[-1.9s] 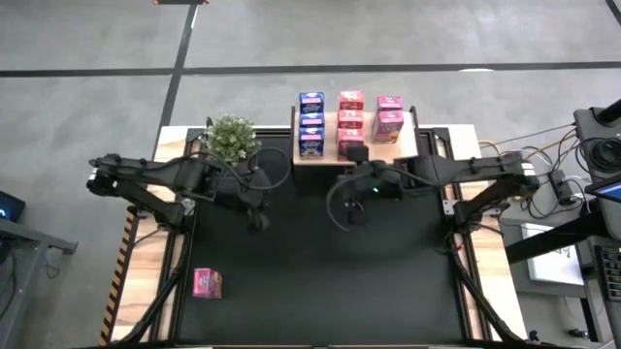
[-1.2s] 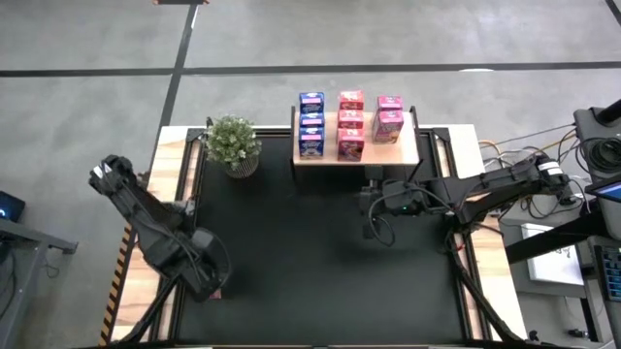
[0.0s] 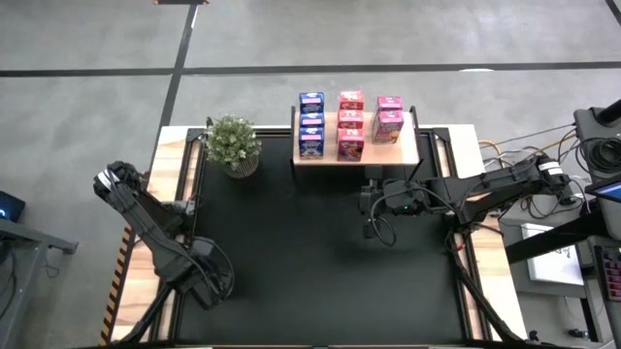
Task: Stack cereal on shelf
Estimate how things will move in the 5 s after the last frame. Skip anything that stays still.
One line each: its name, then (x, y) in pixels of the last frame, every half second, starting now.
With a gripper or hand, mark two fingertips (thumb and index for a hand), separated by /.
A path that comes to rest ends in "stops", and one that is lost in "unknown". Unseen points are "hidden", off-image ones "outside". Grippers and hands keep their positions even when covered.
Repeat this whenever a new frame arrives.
pink cereal box: (207, 283) (207, 283) (260, 274) (305, 244) (347, 205) (376, 164) (388, 145) (391, 146) (393, 146) (356, 192) (341, 205)
left gripper: (198, 291)/(218, 281) (199, 291)/(218, 281) (254, 282)/(265, 268) (300, 252)/(306, 236) (342, 213)/(346, 197) (371, 172)/(373, 156) (385, 153)/(385, 137) (390, 155)/(391, 139) (393, 157)/(390, 135) (391, 149)/(385, 126) (370, 170)/(368, 147)
right gripper: (360, 212)/(360, 199) (360, 212)/(360, 199) (372, 226)/(372, 218) (374, 245)/(374, 241) (382, 264)/(382, 261) (390, 273)/(390, 270) (391, 272)/(391, 270) (391, 271)/(391, 269) (391, 271)/(391, 269) (390, 269)/(390, 268) (389, 259)/(389, 256)

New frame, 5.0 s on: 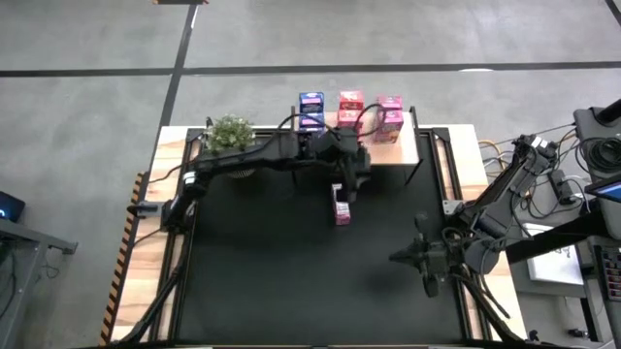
pink cereal box: (341, 205) (341, 205) (341, 205) (341, 205) (340, 205) (337, 205) (337, 205) (370, 185) (385, 150) (387, 143) (388, 143)
left gripper: (370, 170)/(368, 147) (349, 214)/(351, 191) (314, 226)/(315, 207) (302, 219)/(302, 200) (300, 213)/(299, 194) stops
right gripper: (389, 259)/(389, 256) (379, 225)/(381, 219) (361, 247)/(365, 228) (343, 238)/(353, 223) (336, 228)/(352, 216) (336, 221)/(351, 211) (339, 218)/(349, 207) (373, 193)/(370, 177) (385, 158)/(385, 143) (387, 150)/(387, 136) (388, 151)/(388, 137)

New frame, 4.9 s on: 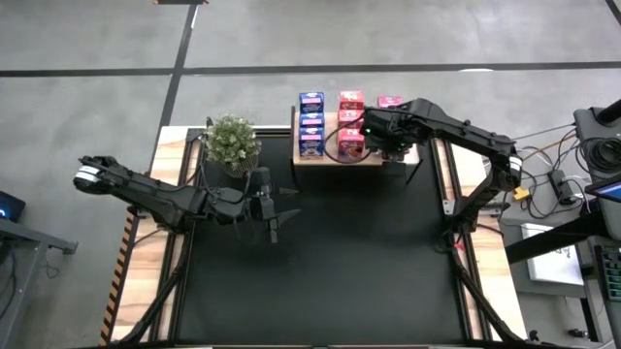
human hand: outside outside (85, 264)/(95, 266) (99, 164)/(107, 170) (115, 63)/(124, 73) (124, 6)/(134, 18) outside outside outside outside outside

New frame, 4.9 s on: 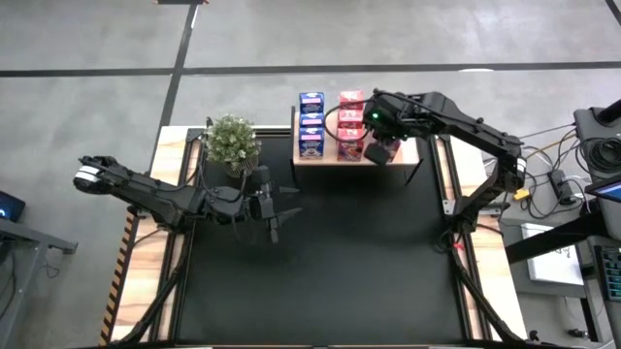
left gripper: (303, 208)/(300, 190) (303, 208)/(300, 190) (303, 208)/(300, 190) (303, 208)/(300, 190) (303, 208)/(300, 190) (303, 208)/(300, 190) (303, 208)/(300, 190) (300, 208)/(297, 190) (296, 208)/(294, 190) (292, 208)/(290, 190) (262, 211)/(261, 195)
right gripper: (384, 146)/(393, 130) (385, 147)/(393, 132) (387, 150)/(394, 134) (394, 156)/(401, 141) (400, 162)/(406, 146) (400, 161)/(406, 146) (400, 161)/(406, 146) (394, 166)/(399, 151) (386, 172)/(390, 157) (378, 178)/(380, 163) (373, 185)/(373, 179)

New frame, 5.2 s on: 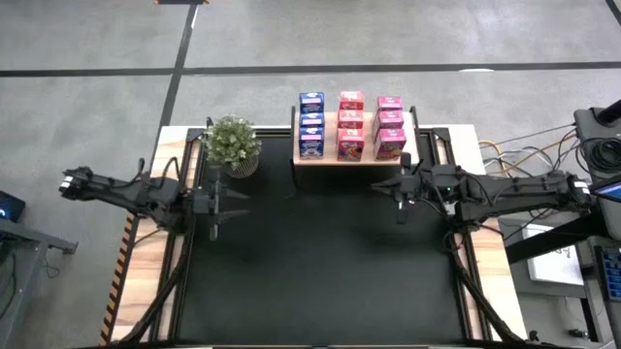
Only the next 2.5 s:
left gripper: (250, 211)/(249, 197) (234, 202)/(234, 197) (236, 204)/(236, 201) (240, 205)/(240, 203) (243, 206)/(243, 204) (246, 207)/(246, 206)
right gripper: (371, 188)/(371, 185) (379, 189)/(379, 186) (391, 187)/(391, 185) (395, 190)/(395, 187) (395, 193)/(395, 190) (396, 197)/(396, 194)

